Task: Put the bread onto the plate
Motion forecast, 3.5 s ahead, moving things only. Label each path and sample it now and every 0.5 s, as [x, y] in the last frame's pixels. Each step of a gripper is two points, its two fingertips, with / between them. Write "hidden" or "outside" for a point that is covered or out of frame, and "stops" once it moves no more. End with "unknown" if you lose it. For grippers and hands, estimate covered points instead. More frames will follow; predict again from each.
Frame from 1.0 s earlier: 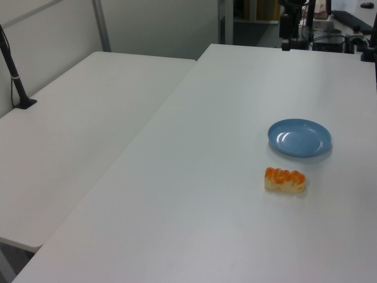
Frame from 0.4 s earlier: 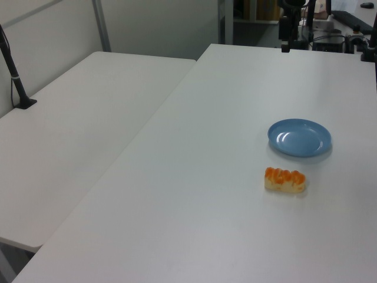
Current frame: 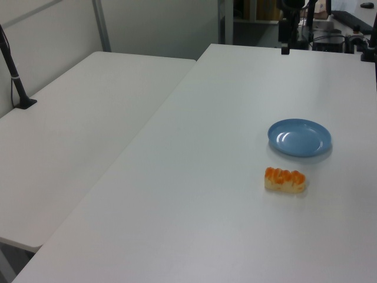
bread loaf: [285, 180] [285, 180] [285, 180] [284, 180] [284, 181] [285, 152] [289, 130] [292, 129]
gripper: [292, 43]/[285, 56] [283, 89]/[282, 104] [290, 143]/[286, 162] [290, 172]/[286, 193] [287, 181]/[285, 190] [288, 151]/[287, 157] [293, 121]/[291, 127] [296, 123]/[294, 138]

